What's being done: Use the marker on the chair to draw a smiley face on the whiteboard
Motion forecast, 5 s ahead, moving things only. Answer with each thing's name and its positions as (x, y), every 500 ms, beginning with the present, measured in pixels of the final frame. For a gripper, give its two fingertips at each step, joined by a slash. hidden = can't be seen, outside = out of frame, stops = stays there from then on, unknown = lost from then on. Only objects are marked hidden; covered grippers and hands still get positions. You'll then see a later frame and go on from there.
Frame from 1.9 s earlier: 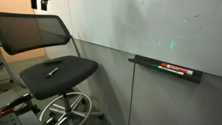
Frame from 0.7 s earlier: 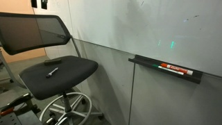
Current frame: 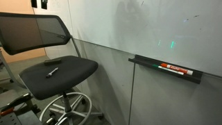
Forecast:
gripper: (45, 9)/(35, 8) (45, 13)/(36, 12) (49, 19)/(39, 17) (52, 29)/(41, 27) (51, 40)/(37, 35) (49, 49)/(33, 44) (49, 56)/(32, 50) (52, 60)/(36, 57) (53, 65)/(38, 62) (60, 70)/(45, 70) (61, 70)/(47, 72)

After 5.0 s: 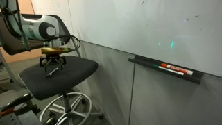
black and white marker: (52, 73) (52, 73) (52, 73) (52, 73) (52, 73) (52, 73) (52, 73) (49, 73) (49, 73) (52, 70) (55, 67)
gripper: (61, 70)/(47, 72) (65, 67)/(52, 70) (67, 68)/(54, 72) (60, 66)/(47, 70) (57, 65)/(43, 69) (55, 68)/(42, 72) (54, 72)/(42, 75) (50, 74)/(45, 75) (50, 74)/(47, 75) (53, 72)/(50, 73) (55, 69)/(53, 70)

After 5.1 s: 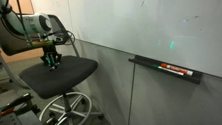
black and white marker: (55, 67) (56, 55) (60, 45) (65, 35) (73, 28) (79, 21) (87, 15) (93, 12) (96, 13) (96, 12) (95, 8)
gripper: (56, 68)/(53, 69) (58, 56)/(55, 57) (60, 45)/(58, 45) (66, 36)/(64, 37) (73, 30)/(72, 31) (80, 23)/(78, 24) (88, 17)/(86, 18) (94, 14)/(92, 15) (97, 14)/(95, 15) (97, 13)/(95, 14) (97, 9)/(95, 10)

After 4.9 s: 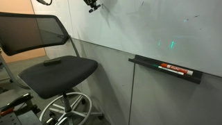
black and white marker: (95, 8) (96, 7) hidden hidden hidden (74, 11) (84, 10) (90, 12) (96, 13) (100, 12) (103, 11)
gripper: (96, 10)/(95, 11) (97, 7)/(95, 8) outside outside (67, 5)/(65, 7) (72, 17)/(71, 18) (85, 10)/(83, 12) (90, 11)/(88, 12) (97, 14)/(95, 15) (103, 13)/(101, 15) (106, 11)/(104, 12)

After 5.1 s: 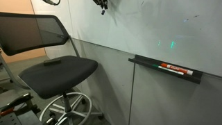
black and white marker: (104, 10) (99, 5) hidden (45, 2) (52, 11) (62, 23) (67, 28) (72, 29) (75, 27) (79, 24) (82, 21)
gripper: (107, 9)/(105, 10) (104, 4)/(102, 5) outside outside (55, 16)/(53, 17) (66, 26)/(64, 26) (70, 30)/(68, 30) (74, 31)/(72, 31) (79, 29)/(77, 30) (82, 27)/(80, 27) (84, 21)/(82, 21)

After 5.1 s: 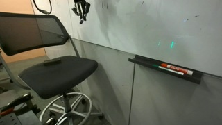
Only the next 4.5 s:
black and white marker: (83, 20) (88, 23) (92, 24) (93, 23) (93, 24) (93, 26) (94, 27) (95, 28) (97, 27) (100, 26)
gripper: (85, 21)/(83, 21) (90, 23)/(88, 24) (94, 24)/(92, 25) (95, 23)/(93, 24) (95, 24)/(93, 25) (95, 26)/(93, 27) (96, 28)/(94, 28) (97, 29)/(95, 29) (100, 28)/(98, 29) (102, 26)/(100, 26)

